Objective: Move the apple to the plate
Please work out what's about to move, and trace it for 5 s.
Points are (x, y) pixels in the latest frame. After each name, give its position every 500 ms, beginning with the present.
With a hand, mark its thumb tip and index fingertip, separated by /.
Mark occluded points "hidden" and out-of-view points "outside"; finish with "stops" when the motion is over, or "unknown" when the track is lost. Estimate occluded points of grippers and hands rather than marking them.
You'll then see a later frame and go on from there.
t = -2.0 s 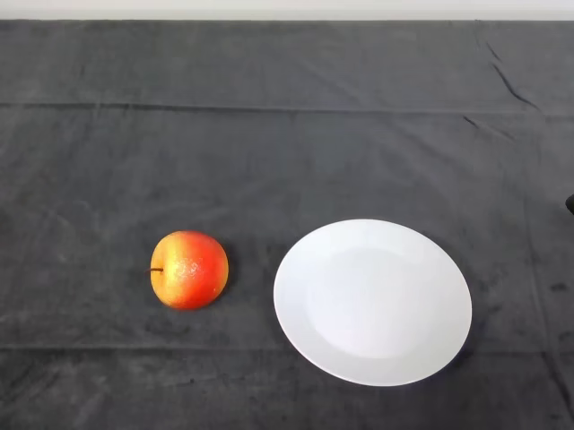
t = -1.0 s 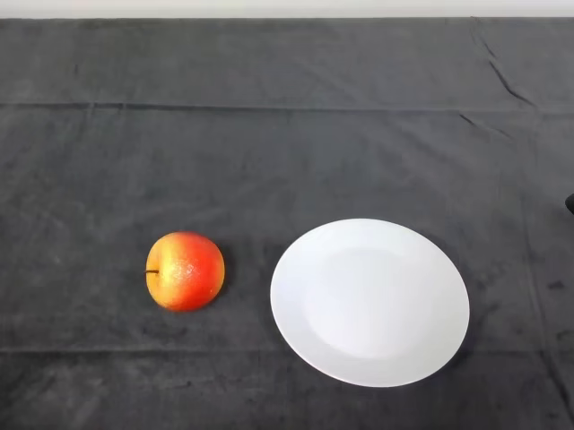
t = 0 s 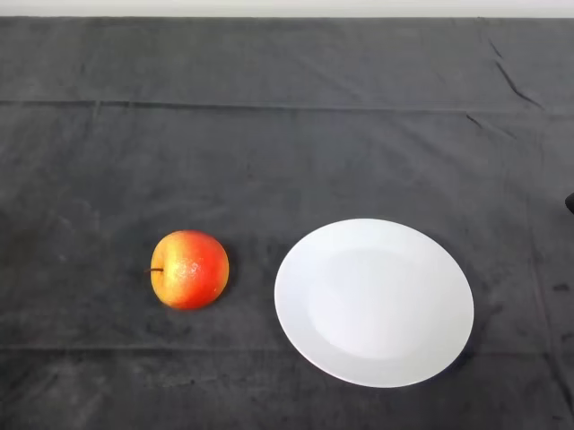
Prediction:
red-yellow apple: (189, 270) (187, 271) (187, 271) (187, 271) (189, 273) (178, 266) (218, 216) (300, 207) (356, 252) (377, 268) (385, 278)
left black robot hand: outside (93, 236)/(0, 103) (172, 277)/(52, 119) (222, 317)/(139, 158) (221, 279)/(217, 225) (213, 271)/(211, 228) (256, 227)/(255, 179) (337, 228)/(343, 177) (392, 273)/(401, 227) (410, 289)/(422, 243) (415, 314)/(427, 204)

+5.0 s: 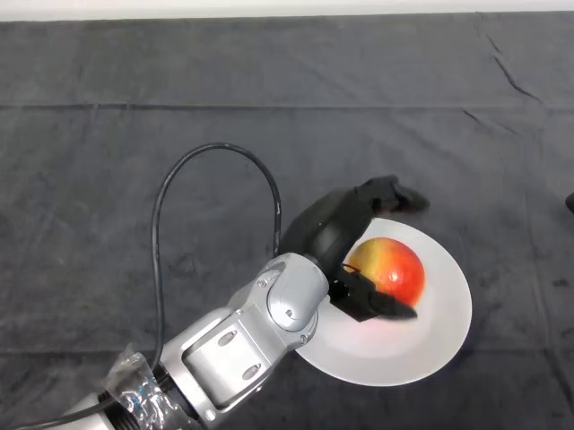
red-yellow apple: (385, 278) (387, 284) (385, 289) stops
left black robot hand: (415, 314)/(427, 204) (366, 286)/(335, 119) (295, 168)/(184, 0) (162, 159)/(0, 0) outside outside outside outside outside outside outside

